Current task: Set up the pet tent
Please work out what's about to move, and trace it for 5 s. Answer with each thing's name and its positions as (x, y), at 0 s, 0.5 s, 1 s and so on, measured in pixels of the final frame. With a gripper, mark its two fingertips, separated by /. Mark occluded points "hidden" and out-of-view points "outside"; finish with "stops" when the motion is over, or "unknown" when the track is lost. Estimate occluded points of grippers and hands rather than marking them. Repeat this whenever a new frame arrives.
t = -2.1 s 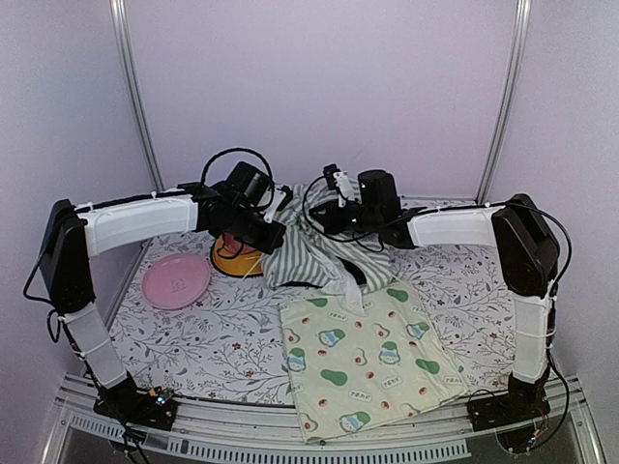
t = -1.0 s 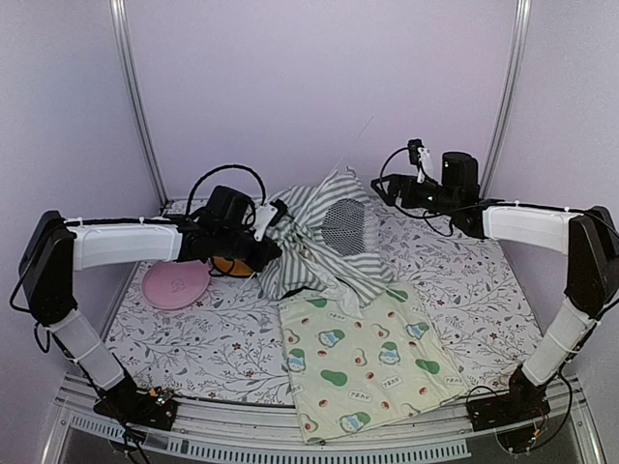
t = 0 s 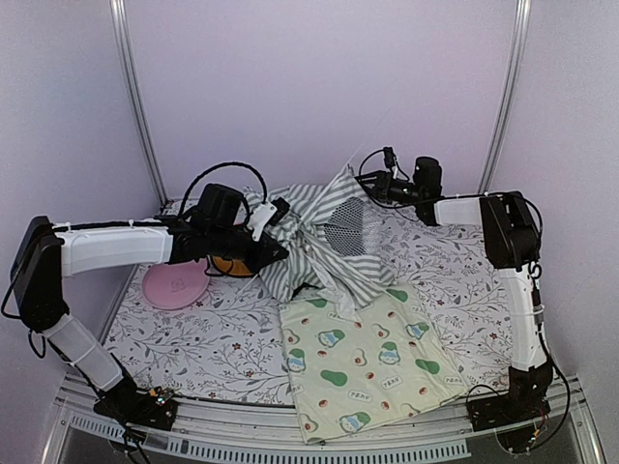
striped pet tent with white poles: (327, 242) (331, 239) (344, 219) (345, 219) (343, 227) (333, 234) (327, 238) stops
robot's left gripper: (287, 254)/(287, 255) (284, 257)/(285, 257) (281, 268)/(282, 268) (279, 275)/(279, 276) (268, 261)/(281, 270) (299, 191)/(311, 199) (334, 199)/(343, 207) (339, 190)/(347, 198) (345, 199)/(350, 204) (340, 203)/(341, 204) (336, 197)/(336, 198)
robot's right gripper: (355, 180)/(358, 184) (373, 171)/(373, 171) (400, 145)/(400, 145) (401, 145)/(402, 145) (403, 149)/(403, 149) (393, 150)/(392, 150) (388, 154)/(388, 153) (385, 156)/(385, 156) (384, 154)/(384, 154) (390, 153)/(390, 153) (395, 152)/(395, 152)

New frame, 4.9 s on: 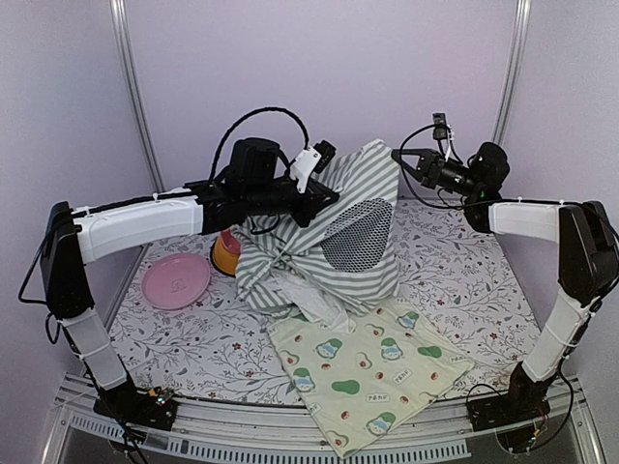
striped pet tent with white poles: (325, 236) (327, 234) (328, 234) (317, 253) (317, 260) (318, 263) (319, 259) (322, 251) (329, 243) (331, 239) (329, 237)
robot's left gripper: (336, 198)/(337, 198) (332, 194)/(333, 195) (332, 195)/(333, 195) (334, 209)/(335, 209) (335, 230)/(336, 231) (336, 231)/(336, 232) (333, 228)/(333, 228) (334, 218)/(334, 218) (330, 220)/(336, 225) (329, 216)/(336, 222) (336, 194)/(343, 200)
robot's right gripper: (394, 153)/(394, 153) (398, 148)/(398, 148) (399, 147)/(399, 147) (395, 160)/(410, 156) (383, 187)/(399, 187) (376, 190)/(381, 189) (383, 180)/(384, 180) (385, 161)/(385, 162) (385, 156)/(385, 156) (384, 155)/(385, 156) (383, 151)/(384, 151)

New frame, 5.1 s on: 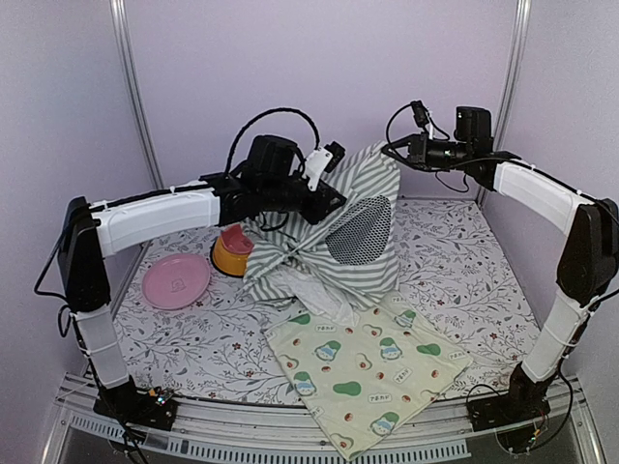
robot's left gripper: (337, 196)/(345, 202) (352, 211)/(361, 220) (348, 184)/(360, 194) (360, 185)/(370, 193) (361, 198)/(362, 198) (354, 180)/(354, 180) (355, 183)/(356, 184) (357, 192)/(357, 192) (354, 190)/(354, 190) (357, 181)/(357, 181) (356, 180)/(356, 180)
robot's right gripper: (383, 150)/(383, 151) (380, 154)/(381, 154) (379, 155)/(379, 155) (379, 155)/(379, 156) (382, 156)/(383, 156) (394, 149)/(394, 149) (391, 150)/(391, 150) (390, 151)/(390, 151) (386, 155)/(387, 155) (376, 160)/(377, 159) (389, 150)/(406, 146)

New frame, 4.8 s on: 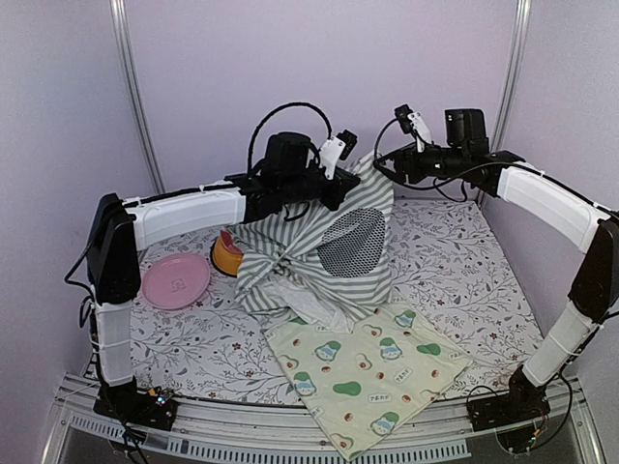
striped pet tent with white poles: (320, 246) (321, 244) (321, 244) (320, 244) (339, 221) (354, 201) (355, 195) (356, 194) (359, 192) (361, 189) (363, 186)
robot's left gripper: (355, 180)/(356, 181) (358, 177)/(359, 177) (363, 178)/(363, 178) (364, 178)/(364, 178) (349, 174)/(364, 186) (275, 197)/(290, 206) (256, 228)/(274, 238) (268, 217)/(283, 227) (289, 215)/(295, 219) (281, 232)/(282, 233) (269, 227)/(279, 235)
robot's right gripper: (375, 164)/(391, 156) (373, 164)/(382, 169) (365, 159)/(371, 167) (363, 164)/(366, 168) (371, 154)/(372, 155) (396, 122)/(396, 123) (396, 115)/(396, 116) (396, 116)/(396, 116) (403, 111)/(404, 111) (412, 111)/(412, 111) (415, 104)/(415, 105)

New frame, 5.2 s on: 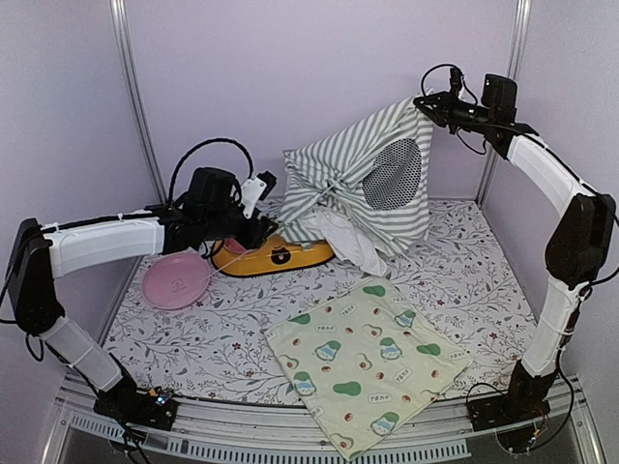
striped pet tent with white poles: (366, 184) (363, 185) (363, 186) (362, 185) (360, 182) (358, 179) (366, 163) (379, 145) (387, 132) (392, 123) (396, 113)
robot's left gripper: (258, 214)/(275, 227) (256, 208)/(275, 222) (268, 229)/(285, 244) (283, 233)/(283, 233) (286, 228)/(287, 228) (300, 208)/(301, 208) (311, 191)/(312, 191) (333, 182)/(333, 182) (349, 186)/(349, 187) (353, 187)/(354, 187) (329, 191)/(343, 200)
robot's right gripper: (416, 102)/(416, 102) (415, 103)/(415, 103) (415, 103)/(415, 104) (415, 103)/(416, 104) (419, 99)/(420, 100) (417, 92)/(423, 103) (405, 102)/(425, 113) (381, 169)/(405, 173) (358, 155)/(370, 161) (356, 146)/(357, 147) (355, 141)/(356, 141)

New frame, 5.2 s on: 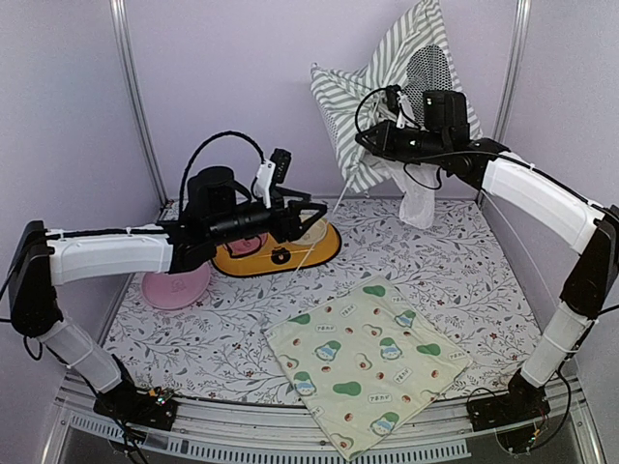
striped pet tent with white poles: (399, 108) (400, 99) (399, 96) (397, 95) (396, 95) (398, 93) (402, 94) (407, 112) (414, 130) (404, 167) (386, 211)
robot's left gripper: (309, 198)/(324, 208) (295, 228)/(309, 240) (293, 244)/(305, 256) (293, 228)/(306, 242) (306, 248)/(318, 261) (317, 267)/(322, 273) (319, 261)/(319, 262) (325, 242)/(325, 242) (333, 232)/(333, 232) (333, 230)/(333, 230) (337, 228)/(337, 228)
robot's right gripper: (359, 138)/(360, 138) (363, 127)/(364, 127) (362, 129)/(363, 129) (362, 129)/(363, 129) (361, 130)/(362, 130) (365, 127)/(366, 128) (368, 123)/(369, 123) (365, 115)/(373, 118) (359, 146)/(379, 152) (386, 139)/(406, 151) (396, 150)/(412, 163)

